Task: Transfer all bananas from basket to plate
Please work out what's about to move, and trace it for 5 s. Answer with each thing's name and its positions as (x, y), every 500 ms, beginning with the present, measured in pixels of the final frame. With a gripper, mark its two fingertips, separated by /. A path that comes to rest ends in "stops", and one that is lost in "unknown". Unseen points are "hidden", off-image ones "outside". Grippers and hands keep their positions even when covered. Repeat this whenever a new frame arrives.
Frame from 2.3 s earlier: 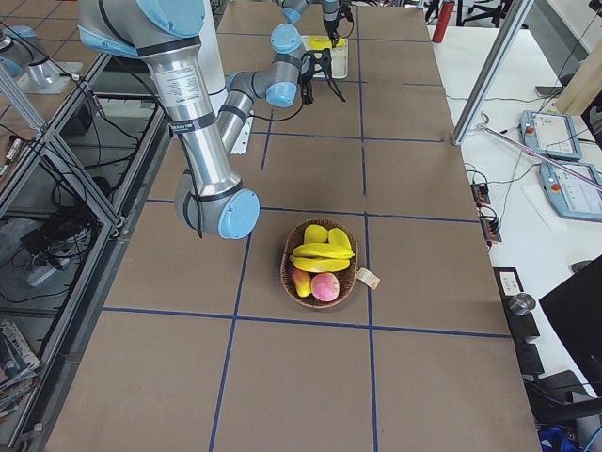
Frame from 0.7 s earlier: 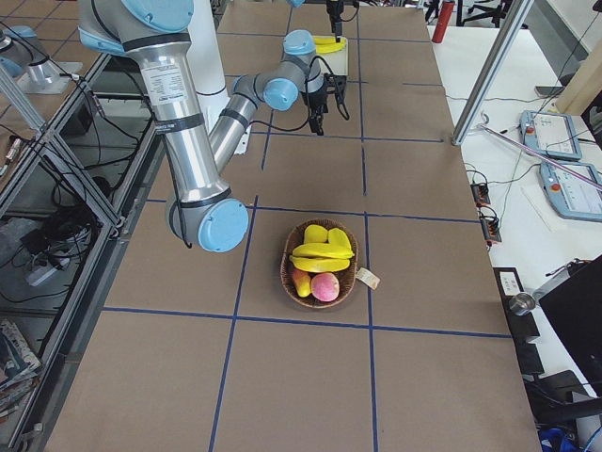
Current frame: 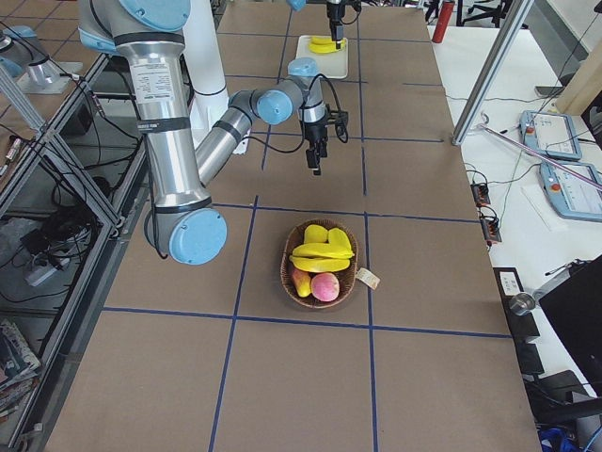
yellow banana: (323, 250) (323, 250) (323, 250) (323, 250) (323, 250) (324, 250) (325, 249) (326, 248) (330, 208) (335, 165) (332, 129)
robot's left gripper: (333, 43)/(337, 50) (329, 49)/(333, 56) (329, 50)/(333, 57) (328, 51)/(332, 58) (327, 51)/(331, 58) (327, 51)/(331, 58) (327, 51)/(331, 58) (327, 51)/(331, 58) (327, 51)/(331, 59) (328, 52)/(331, 59) (329, 57)/(333, 62)
robot's right gripper: (324, 160)/(318, 176) (320, 190)/(316, 206) (319, 212)/(316, 230) (317, 231)/(313, 249) (314, 237)/(310, 255) (311, 241)/(307, 259) (311, 246)/(309, 257) (313, 245)/(312, 253) (309, 225)/(307, 233) (320, 165)/(320, 175) (324, 114)/(324, 123)

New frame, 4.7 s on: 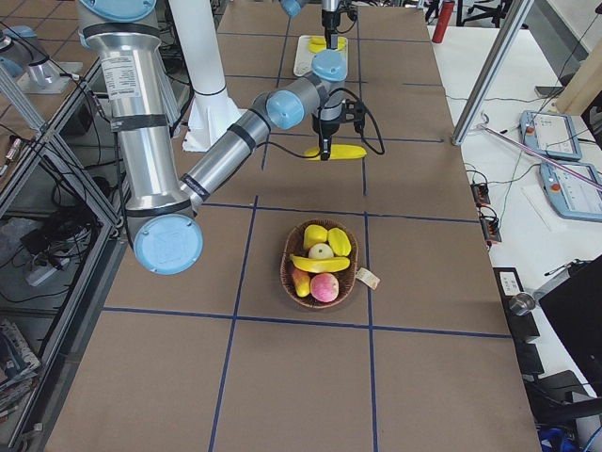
yellow banana: (336, 153) (330, 119) (324, 94) (318, 89) (313, 85) (312, 84) (311, 84) (313, 85) (315, 85) (321, 68) (327, 51)
robot's left gripper: (328, 53)/(331, 60) (329, 61)/(334, 64) (326, 71)/(333, 68) (320, 80)/(327, 74) (321, 83)/(327, 77) (316, 90)/(322, 85) (317, 91)/(319, 89) (317, 91)/(319, 90) (320, 94)/(322, 94) (324, 77)/(326, 79) (331, 59)/(332, 62)
robot's right gripper: (324, 146)/(324, 156) (321, 106)/(321, 115) (312, 91)/(312, 100) (306, 87)/(307, 96) (303, 84)/(304, 93) (302, 81)/(303, 91) (302, 82)/(303, 91) (300, 75)/(303, 95) (300, 71)/(302, 93) (302, 79)/(304, 101) (306, 86)/(307, 108)

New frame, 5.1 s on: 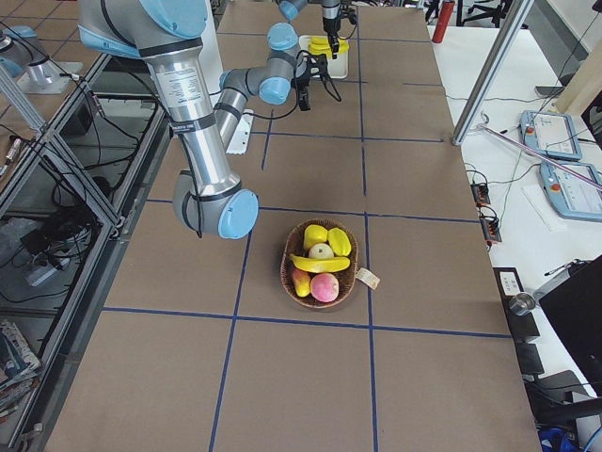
robot's left gripper: (332, 57)/(333, 60) (331, 53)/(332, 57) (328, 54)/(330, 58) (329, 53)/(331, 58) (331, 45)/(337, 57) (338, 45)/(344, 56) (338, 53)/(343, 64) (337, 59)/(341, 69) stops
robot's right gripper: (306, 87)/(308, 109) (307, 89)/(309, 111) (307, 88)/(309, 110) (308, 87)/(309, 109) (310, 89)/(311, 111) (319, 109)/(318, 130) (325, 141)/(324, 162) (324, 173)/(322, 196) (326, 213)/(322, 240) (324, 239)/(320, 267) (319, 249)/(315, 277)

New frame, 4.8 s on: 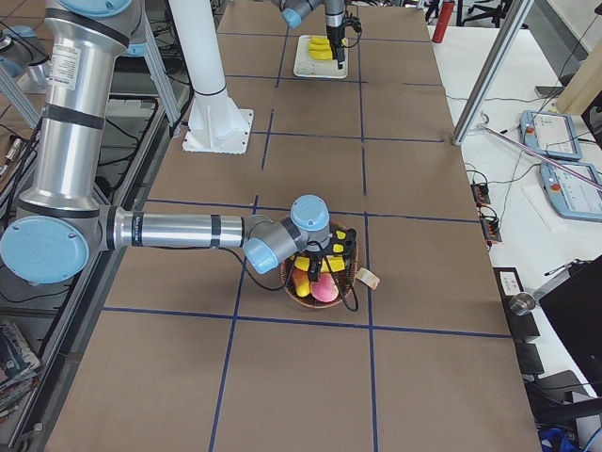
yellow banana: (320, 265) (320, 265) (320, 262) (321, 255) (322, 248) (326, 226) (334, 190) (342, 154) (341, 122) (328, 103) (326, 99)
robot's left gripper: (334, 61)/(339, 70) (333, 61)/(338, 70) (333, 61)/(338, 70) (333, 61)/(338, 71) (333, 62)/(338, 71) (333, 62)/(338, 71) (334, 63)/(339, 71) (337, 67)/(344, 71) (336, 75)/(345, 73) (336, 82)/(346, 79) (332, 87)/(342, 84)
robot's right gripper: (322, 247)/(317, 275) (316, 248)/(312, 275) (314, 250)/(310, 277) (312, 258)/(310, 271) (311, 246)/(309, 259) (316, 232)/(314, 246) (337, 193)/(338, 206) (341, 158)/(343, 169) (329, 116)/(331, 125) (316, 102)/(317, 110) (312, 96)/(313, 104)

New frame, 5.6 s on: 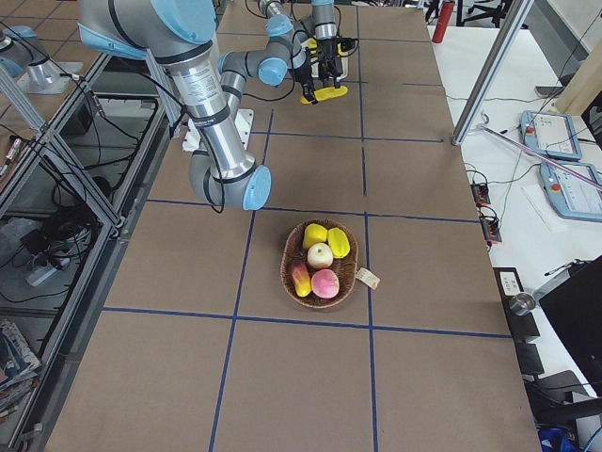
yellow banana: (325, 94) (325, 94) (326, 94) (326, 94) (329, 88) (331, 81) (331, 69) (330, 60) (329, 62) stops
robot's left gripper: (326, 93)/(336, 90) (327, 97)/(337, 94) (331, 99)/(335, 98) (331, 99)/(335, 98) (334, 98)/(338, 99) (334, 83)/(337, 86) (332, 68)/(334, 72) (332, 61)/(334, 65) (331, 61)/(333, 65) (330, 56)/(334, 67) (340, 40)/(344, 53)
robot's right gripper: (314, 95)/(315, 103) (315, 94)/(316, 102) (314, 93)/(315, 101) (312, 86)/(314, 101) (310, 82)/(312, 100) (309, 84)/(311, 102) (309, 87)/(311, 105) (309, 88)/(311, 106) (309, 88)/(311, 107) (310, 89)/(312, 107) (318, 100)/(321, 118)

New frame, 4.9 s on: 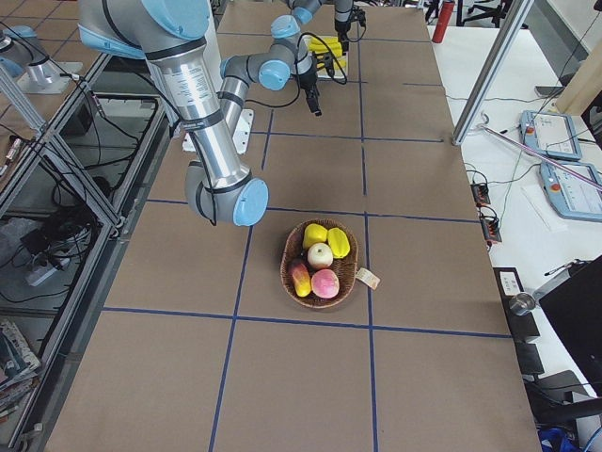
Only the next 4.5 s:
robot's left gripper: (338, 43)/(342, 56) (351, 18)/(351, 30) (350, 1)/(349, 10) outside/(342, 5) outside/(341, 1) stops
robot's right gripper: (317, 97)/(319, 115) (331, 129)/(336, 145) (345, 164)/(353, 184) (352, 200)/(360, 224) (347, 225)/(353, 252) (334, 254)/(337, 285) (326, 289)/(327, 323) (326, 302)/(326, 337) (330, 301)/(331, 337) (332, 300)/(333, 335)

